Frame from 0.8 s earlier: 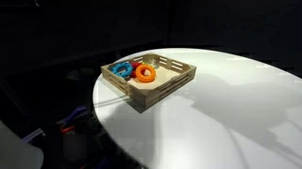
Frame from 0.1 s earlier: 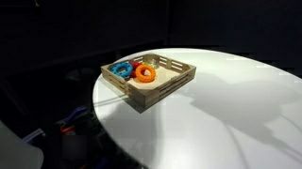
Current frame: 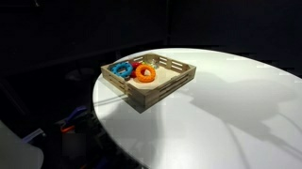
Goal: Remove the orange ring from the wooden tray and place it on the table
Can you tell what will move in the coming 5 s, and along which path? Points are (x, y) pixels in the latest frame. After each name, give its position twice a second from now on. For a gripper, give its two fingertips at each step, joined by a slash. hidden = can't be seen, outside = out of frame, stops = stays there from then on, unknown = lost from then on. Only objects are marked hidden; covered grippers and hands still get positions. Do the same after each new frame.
gripper: outside outside (180, 6)/(150, 4) (179, 7)/(149, 5) (172, 16)/(144, 12) (159, 37)/(137, 31) (153, 49)/(134, 42) (152, 51)/(133, 44) (150, 59)/(132, 52) (149, 67)/(132, 60) (148, 71)/(135, 65)

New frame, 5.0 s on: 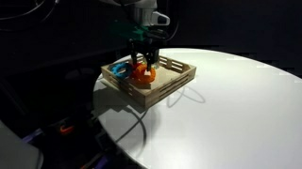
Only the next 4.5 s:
orange ring: (145, 73) (147, 74) (157, 68) (173, 60) (186, 63) (190, 79) (185, 99) (182, 107) stops
gripper: (148, 71)/(135, 65) (144, 72)/(140, 70) (151, 67)/(149, 66) (169, 54)/(167, 54) (182, 57)/(180, 56) (182, 75)/(180, 74) (186, 88)/(176, 84) (192, 74)/(166, 67) (176, 46)/(150, 40) (167, 19)/(138, 16)

